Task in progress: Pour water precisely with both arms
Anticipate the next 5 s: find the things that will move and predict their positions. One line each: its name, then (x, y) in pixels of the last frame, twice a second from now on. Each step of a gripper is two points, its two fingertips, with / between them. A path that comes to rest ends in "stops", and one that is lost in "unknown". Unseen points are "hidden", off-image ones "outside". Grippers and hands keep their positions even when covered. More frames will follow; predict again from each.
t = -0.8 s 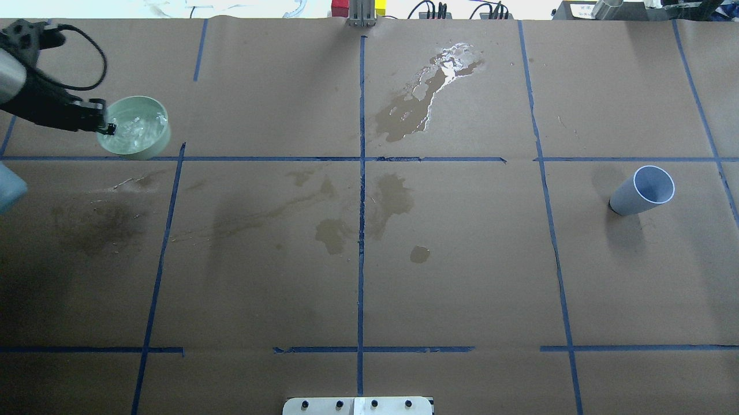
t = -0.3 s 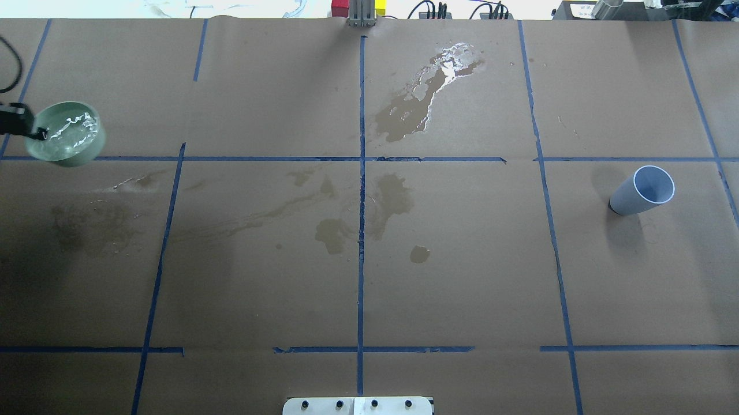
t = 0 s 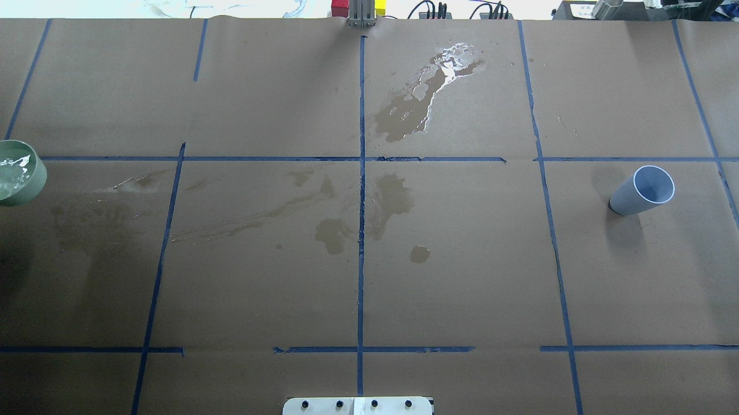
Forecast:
green bowl with water: (12, 173) (2, 184) (13, 186) (47, 201) (62, 209) (65, 212) stops
robot's left gripper: outside outside (2, 192)/(3, 192) (32, 204)/(33, 204) (41, 212)/(43, 212) (41, 213)/(45, 213) (25, 207)/(54, 207) outside/(6, 190) outside outside outside

